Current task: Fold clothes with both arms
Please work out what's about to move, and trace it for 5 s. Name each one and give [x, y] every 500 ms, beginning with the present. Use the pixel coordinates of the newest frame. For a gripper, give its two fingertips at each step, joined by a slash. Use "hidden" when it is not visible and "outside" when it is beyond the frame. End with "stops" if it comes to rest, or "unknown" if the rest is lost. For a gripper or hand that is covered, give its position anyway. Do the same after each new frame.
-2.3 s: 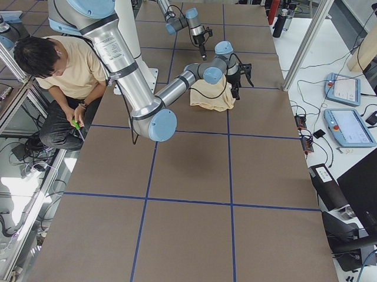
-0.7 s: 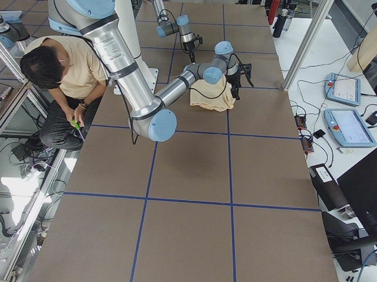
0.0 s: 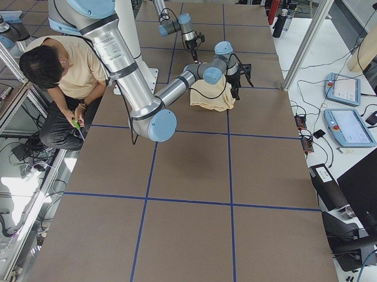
pale yellow garment: [212, 93] [220, 85] [227, 78] [232, 73] [232, 73] [232, 73] [229, 75] [227, 78] [224, 80] [223, 81] [221, 82]
green-handled reacher stick: [79, 129] [77, 132] [76, 135] stops
robot's left gripper: [203, 63]/[203, 63] [231, 54]/[231, 54] [251, 54]/[251, 55] [252, 48]/[251, 54] [249, 46]/[247, 52] stops
robot's right gripper: [239, 88]/[237, 100] [238, 88]/[237, 99] [236, 86]/[234, 98] [231, 81]/[229, 92] [230, 79]/[227, 87] [225, 82]/[222, 88] [221, 86]/[220, 89] [220, 88]/[220, 88] [208, 91]/[208, 91] [202, 90]/[202, 91] [211, 81]/[209, 89]

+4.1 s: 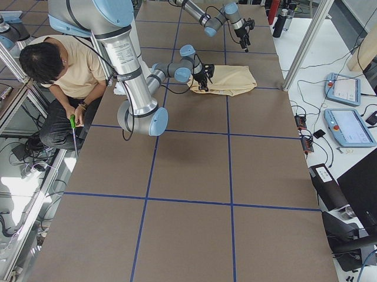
robot's left gripper: [249, 46]/[247, 52] [249, 46]/[247, 52] [249, 46]/[247, 52] [249, 46]/[247, 52] [249, 46]/[247, 52] [249, 46]/[247, 53] [249, 46]/[247, 53] [249, 46]/[247, 53] [246, 47]/[244, 52] [223, 53]/[221, 55] [204, 60]/[203, 63]
robot's right gripper: [205, 91]/[205, 91] [203, 89]/[202, 91] [213, 79]/[211, 88] [207, 79]/[205, 88] [200, 85]/[200, 91] [200, 87]/[200, 87] [197, 91]/[197, 91] [195, 94]/[195, 96] [201, 83]/[201, 93] [199, 83]/[198, 94] [198, 84]/[198, 95]

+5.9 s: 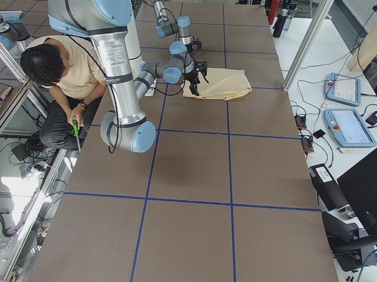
robot's right gripper: [199, 84]/[198, 95] [199, 84]/[198, 95] [199, 84]/[198, 95] [199, 84]/[198, 95] [199, 84]/[198, 95] [200, 87]/[199, 97] [202, 88]/[200, 98] [203, 92]/[200, 99] [202, 93]/[200, 98] [201, 95]/[200, 96] [198, 91]/[198, 91]

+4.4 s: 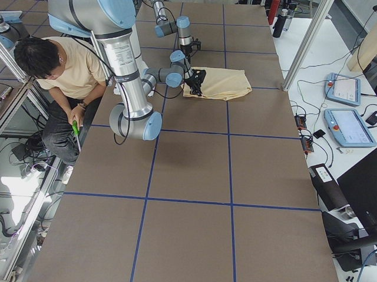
pale yellow garment: [217, 83] [212, 82] [206, 81] [198, 80] [204, 83] [211, 86] [213, 87] stops
robot's left gripper: [189, 71]/[189, 71] [189, 69]/[189, 70] [181, 60]/[181, 61] [178, 56]/[178, 56] [194, 56]/[194, 56] [211, 57]/[212, 57] [223, 65]/[223, 65] [229, 63]/[230, 66] [233, 50]/[231, 56] stops
robot's right gripper: [201, 94]/[200, 97] [200, 92]/[200, 93] [185, 85]/[185, 86] [183, 83]/[183, 84] [200, 84]/[200, 85] [212, 86]/[212, 86] [221, 90]/[221, 91] [226, 77]/[224, 85] [216, 70]/[214, 80] [214, 73]/[213, 79] [216, 76]/[216, 78]

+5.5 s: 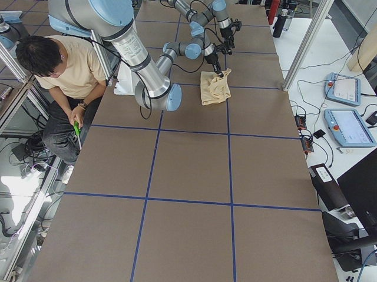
green-handled reacher stick: [78, 135] [76, 138] [75, 141] [73, 144] [71, 146] [72, 146] [72, 146] [73, 145] [73, 145] hidden hidden
robot's left gripper: [233, 49]/[231, 55] [233, 48]/[230, 54] [232, 48]/[230, 54] [232, 48]/[230, 54] [232, 48]/[230, 54] [232, 48]/[229, 54] [232, 48]/[230, 54] [232, 48]/[230, 54] [232, 47]/[229, 53] [228, 39]/[225, 45] [230, 12]/[225, 20]
robot's right gripper: [226, 77]/[226, 77] [238, 74]/[238, 76] [233, 65]/[233, 73] [218, 72]/[217, 80] [216, 77]/[215, 83] [214, 79]/[212, 84] [219, 84]/[219, 85] [235, 93]/[235, 93] [245, 90]/[244, 90] [243, 83]/[244, 91] [234, 98]/[237, 109]

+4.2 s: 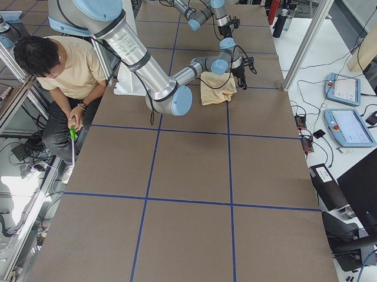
robot's left gripper: [231, 46]/[228, 52] [228, 27]/[224, 34] outside/[226, 6] outside outside outside outside outside outside outside outside
robot's right gripper: [245, 86]/[245, 89] [239, 86]/[240, 96] [230, 119]/[235, 132] [208, 164]/[213, 182] [183, 186]/[183, 207] [186, 182]/[185, 203] [191, 171]/[189, 190] [188, 173]/[187, 193] [187, 179]/[185, 199] [189, 175]/[188, 194] [190, 171]/[190, 190]

